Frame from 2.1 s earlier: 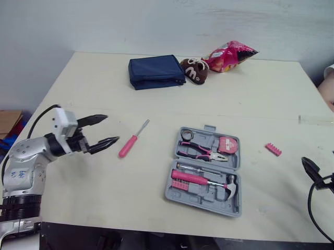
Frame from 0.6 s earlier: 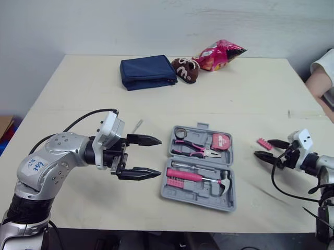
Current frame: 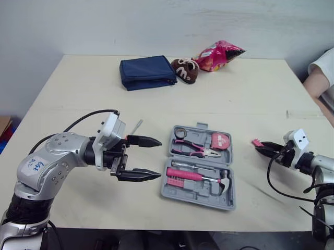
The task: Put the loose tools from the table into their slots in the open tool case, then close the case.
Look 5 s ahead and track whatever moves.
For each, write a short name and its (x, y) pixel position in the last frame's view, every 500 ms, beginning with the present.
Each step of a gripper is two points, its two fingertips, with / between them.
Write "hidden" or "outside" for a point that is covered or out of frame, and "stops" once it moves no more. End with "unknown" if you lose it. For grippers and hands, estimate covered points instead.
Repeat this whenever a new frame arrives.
pink bit holder: (259, 144) (259, 142) (222, 179) (209, 190) (205, 190) (202, 191) stops
left gripper: (162, 144)/(162, 175) (166, 142)/(166, 176) (164, 159)/(161, 193) (163, 165)/(161, 198) (162, 166)/(160, 201) (162, 167)/(160, 202) (163, 166)/(161, 200) (162, 166)/(161, 200) (161, 166)/(160, 200) (161, 165)/(161, 199) (137, 145)/(142, 173)
right gripper: (255, 148)/(260, 142) (255, 147)/(259, 139) (222, 186)/(222, 173) (207, 195)/(210, 184) (202, 195)/(205, 184) (199, 200)/(201, 180) (203, 196)/(204, 188) (202, 195)/(203, 192) (200, 194)/(201, 192) (200, 193)/(201, 190) (230, 185)/(231, 182)

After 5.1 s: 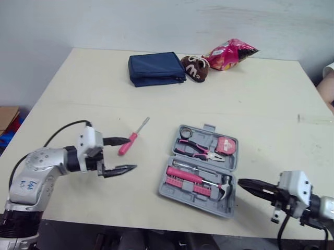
pink-handled screwdriver: (133, 137) (133, 137) (133, 137) (133, 137) (133, 137) (148, 149) (183, 179) (197, 197) (195, 198) stops
left gripper: (130, 140)/(137, 166) (60, 153)/(77, 169) (59, 148)/(78, 161) (103, 133)/(120, 142) (120, 137)/(138, 146) (139, 148)/(143, 155) (172, 174)/(169, 183) (182, 190)/(180, 197) (185, 184)/(183, 197) (193, 177)/(190, 195) (194, 184)/(191, 196)
right gripper: (238, 183)/(239, 180) (303, 207)/(325, 187) (301, 195)/(324, 177) (254, 173)/(270, 144) (247, 181)/(263, 152) (250, 187)/(265, 157) (258, 199)/(271, 168) (261, 209)/(273, 177) (258, 208)/(273, 176) (252, 201)/(267, 170) (253, 202)/(267, 171)

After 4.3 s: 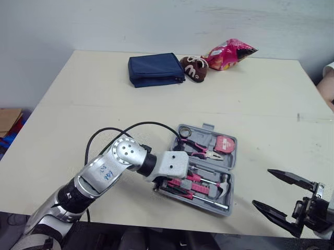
left gripper: (193, 174)/(189, 195) (194, 181)/(191, 196) (194, 187)/(192, 197) (195, 192)/(193, 198) (191, 189)/(190, 193) (174, 172)/(172, 176) (163, 149)/(163, 152) (153, 146)/(155, 151) (143, 143)/(147, 149) (141, 139)/(150, 148) (154, 138)/(165, 146)
right gripper: (252, 201)/(267, 170) (252, 202)/(267, 171) (253, 203)/(267, 172) (253, 204)/(267, 173) (254, 205)/(269, 176) (251, 189)/(265, 171) (243, 177)/(245, 174) (243, 171)/(247, 166) (243, 165)/(250, 158) (236, 158)/(243, 151) (222, 151)/(230, 149)

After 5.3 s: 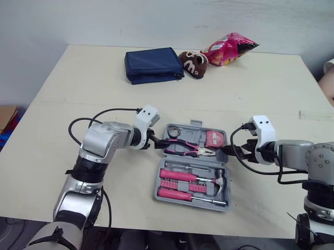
pink bit holder: (198, 187) (198, 187) (197, 176) hidden hidden hidden hidden hidden hidden hidden hidden
pink-handled screwdriver: (192, 198) (192, 198) (191, 184) hidden hidden hidden hidden hidden hidden hidden hidden
grey tool case: (194, 166) (194, 166) (197, 153) (198, 149) (196, 159) (195, 161) (190, 162) stops
left gripper: (163, 141)/(171, 143) (166, 144)/(170, 145) (168, 129)/(169, 131) (151, 124)/(155, 133) (122, 132)/(131, 151) (145, 136)/(148, 145) (163, 146)/(164, 150) (178, 154)/(177, 157) (200, 160)/(199, 162) (200, 156)/(199, 158) (199, 155)/(199, 157)
right gripper: (220, 149)/(228, 148) (220, 151)/(225, 149) (225, 140)/(226, 138) (238, 150)/(243, 144) (255, 178)/(265, 166) (240, 189)/(242, 186) (222, 175)/(223, 172) (217, 173)/(219, 170) (213, 183)/(215, 180) (207, 178)/(209, 175) (201, 178)/(202, 176)

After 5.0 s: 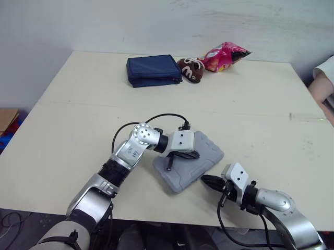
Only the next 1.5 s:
left gripper: (199, 155)/(199, 157) (173, 148)/(174, 158) (146, 142)/(150, 158) (125, 136)/(130, 158)
right gripper: (201, 178)/(202, 176) (223, 177)/(229, 167) (245, 177)/(255, 158) (262, 176)/(276, 151)

